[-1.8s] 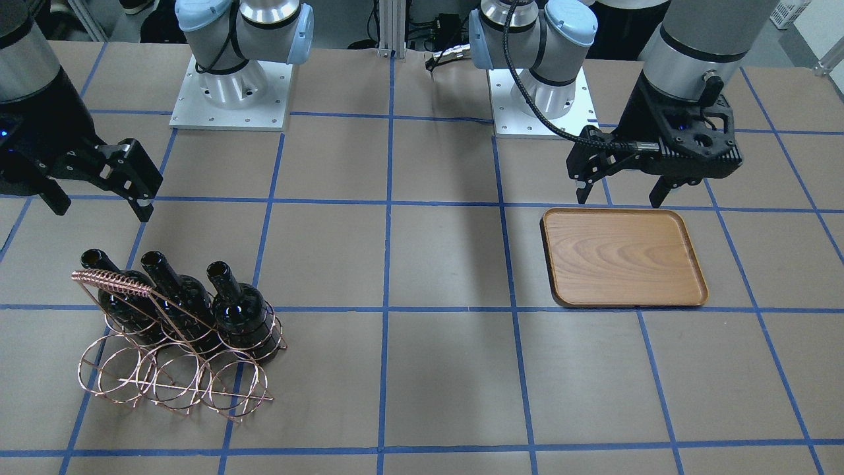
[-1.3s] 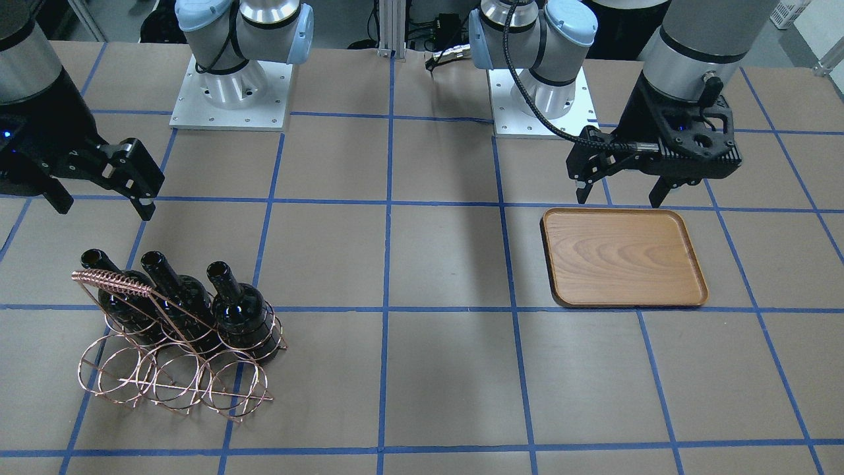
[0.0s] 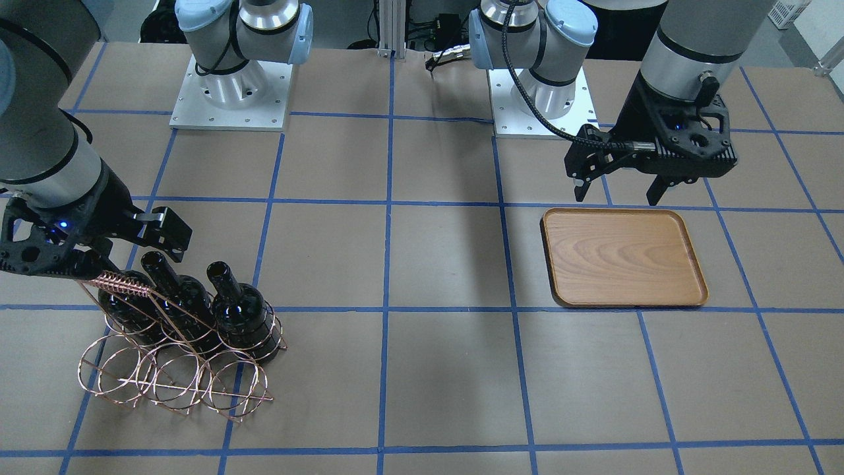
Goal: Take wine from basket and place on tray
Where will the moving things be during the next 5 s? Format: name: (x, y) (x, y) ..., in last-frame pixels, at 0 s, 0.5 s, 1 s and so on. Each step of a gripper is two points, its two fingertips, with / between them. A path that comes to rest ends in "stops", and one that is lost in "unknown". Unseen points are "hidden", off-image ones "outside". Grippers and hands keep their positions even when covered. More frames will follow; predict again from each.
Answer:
dark wine bottle: (187, 309) (186, 309) (184, 309) (176, 275) (166, 230) (178, 191) (273, 180) (330, 205) (388, 230) (426, 236) (434, 234)
robot's right gripper: (180, 259)/(117, 254) (184, 268)/(126, 261) (164, 271)/(140, 269) (146, 261)/(122, 259) (109, 198)/(81, 193) (151, 136)/(125, 133) (260, 138)/(238, 136) (343, 172)/(323, 168) (407, 188)/(387, 184) (439, 193)/(419, 189) (441, 191)/(422, 187)

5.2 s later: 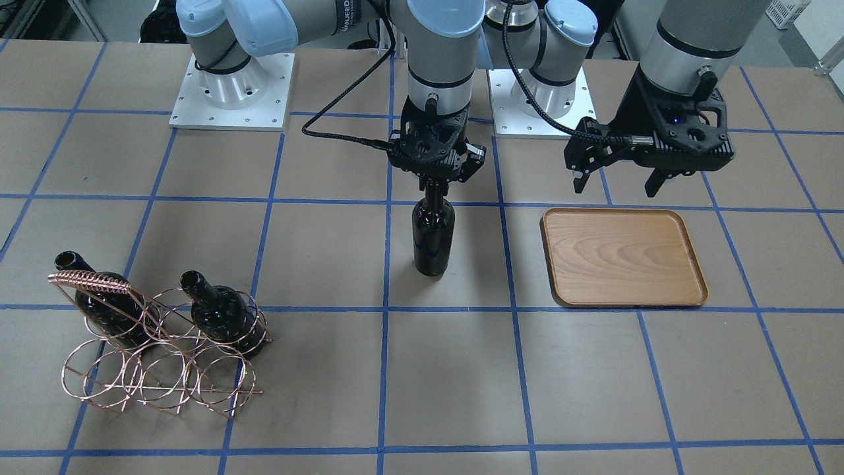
robot's left gripper: (645, 192)/(579, 189) (644, 192)/(579, 189) (644, 192)/(579, 189) (644, 192)/(579, 189) (644, 192)/(579, 189) (644, 192)/(578, 189) (642, 191)/(577, 188) (637, 190)/(573, 186) (569, 173)/(508, 172) (490, 164)/(432, 164) (473, 193)/(420, 192)
robot's right gripper: (440, 191)/(421, 187) (442, 192)/(423, 188) (447, 191)/(423, 186) (456, 189)/(401, 178) (375, 186)/(315, 171) (217, 172)/(145, 160) (150, 168)/(73, 159) (160, 161)/(89, 148) stops

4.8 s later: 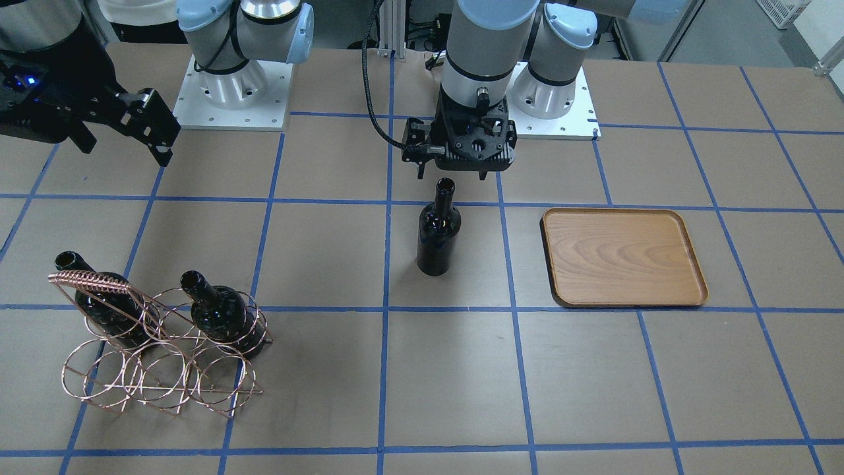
dark wine bottle: (438, 234) (438, 234) (438, 234) (438, 234) (438, 234) (446, 227) (462, 214) (517, 208) (583, 204) (648, 201) (650, 211)
robot's left gripper: (477, 181)/(422, 181) (469, 202)/(419, 203) (461, 206)/(428, 206) (460, 202)/(429, 202) (457, 194)/(431, 194) (457, 193)/(438, 194) (483, 162)/(464, 164) (559, 129)/(539, 129) (648, 127)/(628, 123) (694, 158)/(675, 154) (692, 175)/(674, 172)

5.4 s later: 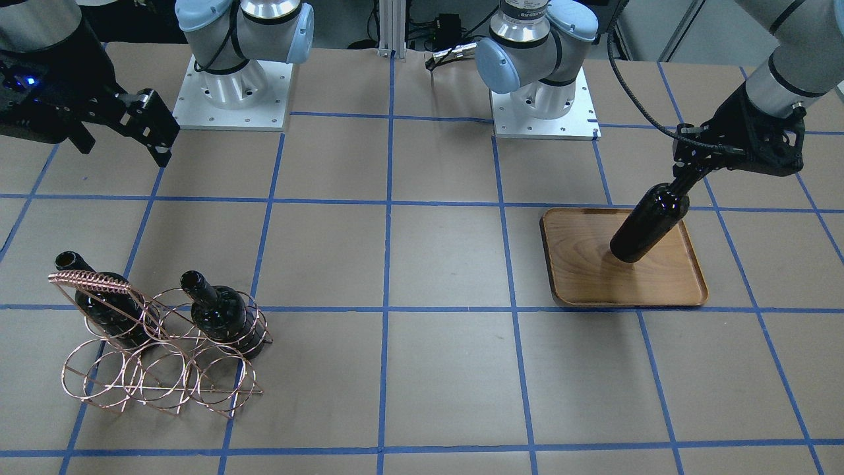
robot's left gripper: (693, 176)/(674, 173) (700, 175)/(671, 171) (742, 161)/(683, 159) (755, 166)/(687, 168) (703, 179)/(637, 180) (680, 174)/(613, 174) (667, 168)/(599, 168) (664, 164)/(597, 164) stops

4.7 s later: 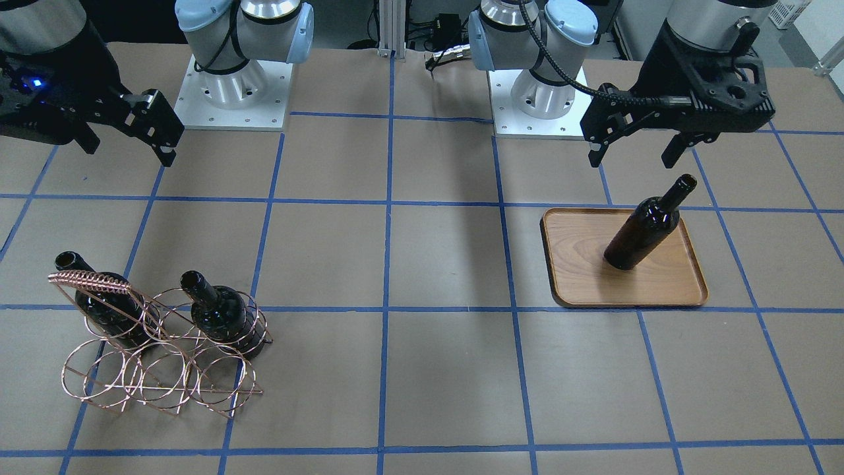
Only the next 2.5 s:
robot's right gripper: (168, 161)/(97, 148) (161, 169)/(89, 156) (157, 173)/(84, 160) (158, 172)/(86, 159) stops

